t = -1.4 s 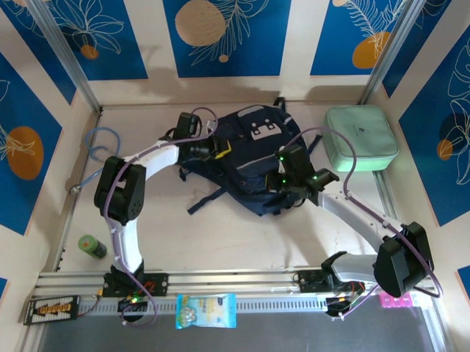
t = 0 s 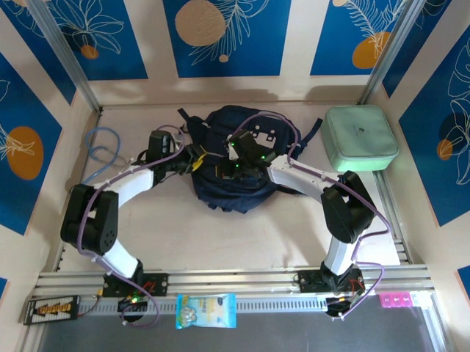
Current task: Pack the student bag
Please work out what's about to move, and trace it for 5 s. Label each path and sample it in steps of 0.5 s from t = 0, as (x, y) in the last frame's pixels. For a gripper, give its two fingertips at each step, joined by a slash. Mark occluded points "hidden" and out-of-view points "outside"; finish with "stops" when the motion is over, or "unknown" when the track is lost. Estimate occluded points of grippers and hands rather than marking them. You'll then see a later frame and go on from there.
navy blue backpack: (242, 156) (242, 156) (242, 156) (244, 157) (234, 151) (226, 145) (226, 145) (227, 146) (229, 147) (231, 149) (232, 150)
robot's left gripper: (202, 160)/(206, 154) (202, 164)/(205, 159) (205, 161)/(205, 161) (204, 161)/(205, 160) (180, 158)/(187, 152) (188, 159)/(194, 153) (193, 158)/(196, 154) (197, 157)/(197, 157) (201, 159)/(201, 159) (215, 172)/(222, 169) (172, 141)/(196, 139)
robot's right gripper: (219, 173)/(219, 173) (219, 173)/(219, 173) (226, 176)/(226, 176) (264, 183)/(264, 183) (227, 173)/(228, 173) (211, 171)/(211, 171) (210, 174)/(211, 174) (219, 178)/(220, 178) (240, 169)/(241, 169) (255, 162)/(260, 163) (280, 138)/(308, 140)

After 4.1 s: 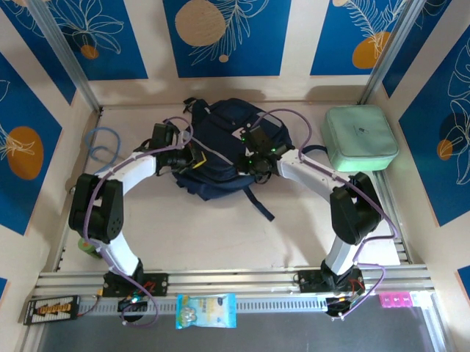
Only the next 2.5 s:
robot's left gripper: (204, 161)/(204, 161) (212, 174)/(224, 168) (157, 142)/(183, 141) (123, 174)/(150, 171) (134, 169)/(160, 168) (135, 169)/(161, 169)
robot's right gripper: (243, 168)/(243, 168) (255, 155)/(265, 156) (291, 142)/(319, 144) (315, 175)/(341, 181) (307, 167)/(332, 169) (300, 166)/(324, 167)

